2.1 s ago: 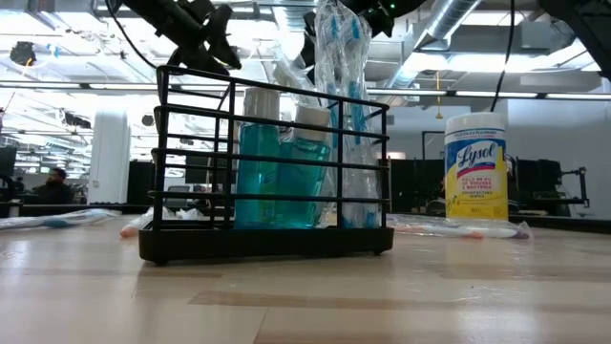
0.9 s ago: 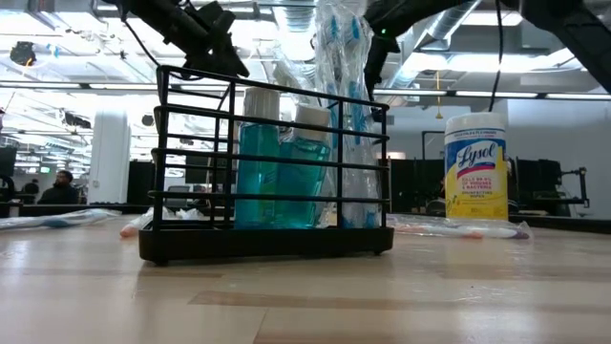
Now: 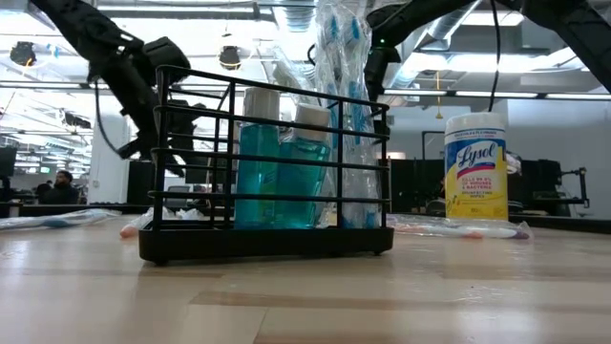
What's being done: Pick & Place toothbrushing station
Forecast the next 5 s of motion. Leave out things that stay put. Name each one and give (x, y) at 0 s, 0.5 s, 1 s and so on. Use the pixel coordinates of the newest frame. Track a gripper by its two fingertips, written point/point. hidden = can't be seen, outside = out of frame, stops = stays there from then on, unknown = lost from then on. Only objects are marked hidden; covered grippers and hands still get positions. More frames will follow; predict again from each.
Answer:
wrapped blue toothbrush: (196, 217) (196, 217) (196, 217) (196, 217) (196, 217) (196, 217) (196, 217) (196, 217) (196, 217) (201, 214) (214, 206)
robot's left gripper: (185, 175)/(198, 169) (205, 180)/(217, 171) (213, 176)/(225, 166) (215, 175)/(227, 165) (217, 173)/(229, 163) (217, 182)/(230, 170) (222, 202)/(237, 188) (203, 190)/(221, 175) (169, 205)/(190, 195) (180, 221)/(201, 211) (216, 207)/(217, 207)
robot's right gripper: (338, 150)/(349, 158) (326, 135)/(337, 145) (324, 129)/(334, 139) (323, 127)/(333, 138) (322, 126)/(332, 137) (322, 126)/(332, 137) (322, 125)/(332, 137) (322, 123)/(331, 135) (324, 123)/(332, 135) (322, 120)/(329, 132) (320, 112)/(327, 125)

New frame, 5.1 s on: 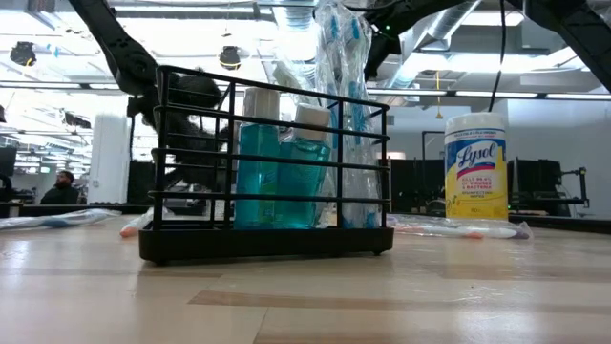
wrapped blue toothbrush: (216, 205) (253, 131) (282, 75) (291, 62) (293, 60) (293, 61) (294, 60) (319, 41) hidden hidden hidden
robot's left gripper: (228, 198)/(228, 197) (264, 84)/(264, 84) (276, 63)/(276, 63) (303, 52)/(303, 52) (303, 50)/(303, 50) (300, 52)/(300, 52) (301, 48)/(301, 47) (280, 76)/(286, 61) (261, 81)/(265, 71) (264, 45)/(266, 33) (269, 21)/(270, 7)
robot's right gripper: (318, 109)/(325, 121) (315, 92)/(321, 105) (297, 26)/(300, 48) (297, 31)/(300, 51) (297, 35)/(300, 49) (298, 35)/(300, 49) (298, 42)/(299, 43) (314, 49)/(314, 49) outside outside outside

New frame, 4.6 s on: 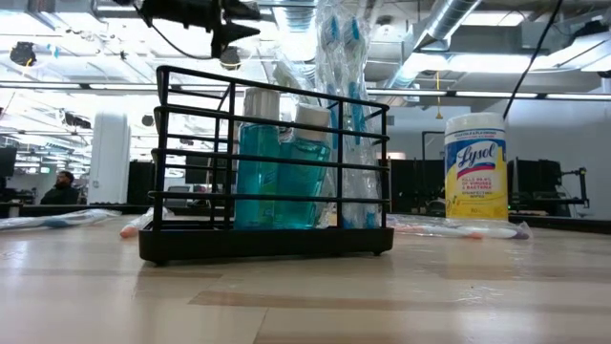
wrapped blue toothbrush: hidden hidden hidden hidden (399, 15) (365, 21) (355, 33) (357, 33) (362, 42) (360, 57) (357, 67)
robot's left gripper: (262, 30)/(264, 17) (271, 18)/(273, 3) (276, 9)/outside (276, 7)/outside (276, 9)/outside (274, 13)/outside (274, 12)/outside (274, 12)/outside (275, 11)/outside (278, 6)/outside outside
robot's right gripper: outside outside outside outside outside outside outside outside outside outside (340, 7)/(341, 8)

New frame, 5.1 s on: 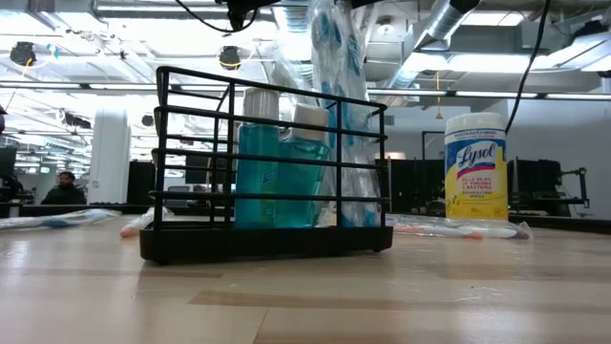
wrapped blue toothbrush: (356, 69) (355, 81) (354, 98) (349, 109) (345, 120) (351, 109) (359, 93) (365, 89) stops
robot's left gripper: outside outside (316, 14)/(315, 2) outside outside outside outside outside outside outside outside
robot's right gripper: (341, 5)/(342, 5) (356, 17)/(357, 17) (363, 50)/(364, 50) (367, 89)/(368, 89) (358, 89)/(359, 90) (318, 83)/(349, 109) outside/(343, 29) outside outside outside outside

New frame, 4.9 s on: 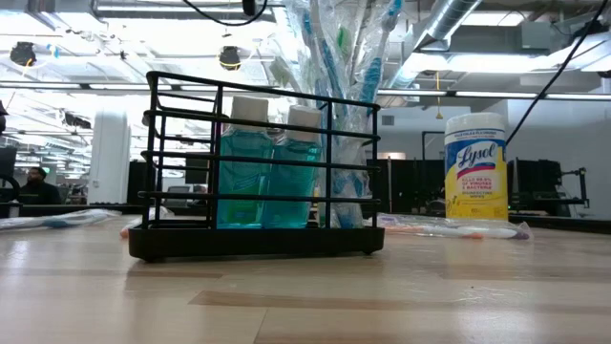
robot's left gripper: outside outside outside (275, 53)/(283, 38) (226, 126)/(242, 118) (199, 173)/(219, 167) (149, 181)/(176, 178) (158, 181)/(184, 177) (146, 191)/(173, 188) (150, 204)/(176, 200) (148, 219)/(175, 213)
robot's right gripper: outside outside (401, 4)/(418, 14) (395, 3)/(410, 15) outside/(405, 7) outside/(403, 12) stops

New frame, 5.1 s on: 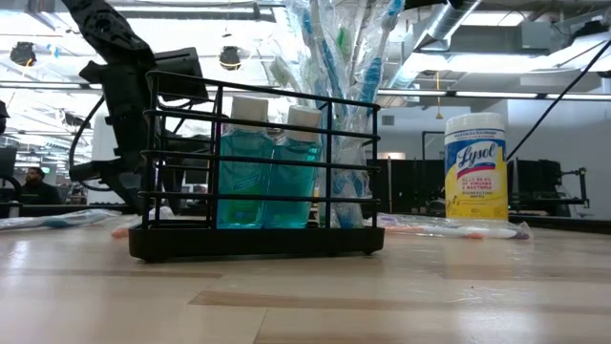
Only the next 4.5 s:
wrapped orange toothbrush: (143, 222) (173, 195) (229, 99) (235, 12) (208, 9) (186, 21) (208, 33) (234, 50) (210, 80) (194, 103)
robot's left gripper: (150, 221)/(177, 214) (176, 217)/(178, 217) (267, 91)/(267, 90) outside outside outside outside outside (252, 10)/(252, 10) (235, 42)/(235, 42)
robot's right gripper: outside/(398, 10) outside/(395, 5) outside/(394, 4) outside/(390, 4) (377, 7)/(385, 17) (345, 5)/(354, 17) (340, 6)/(349, 18) (338, 0)/(347, 13) outside/(345, 8) outside/(344, 4)

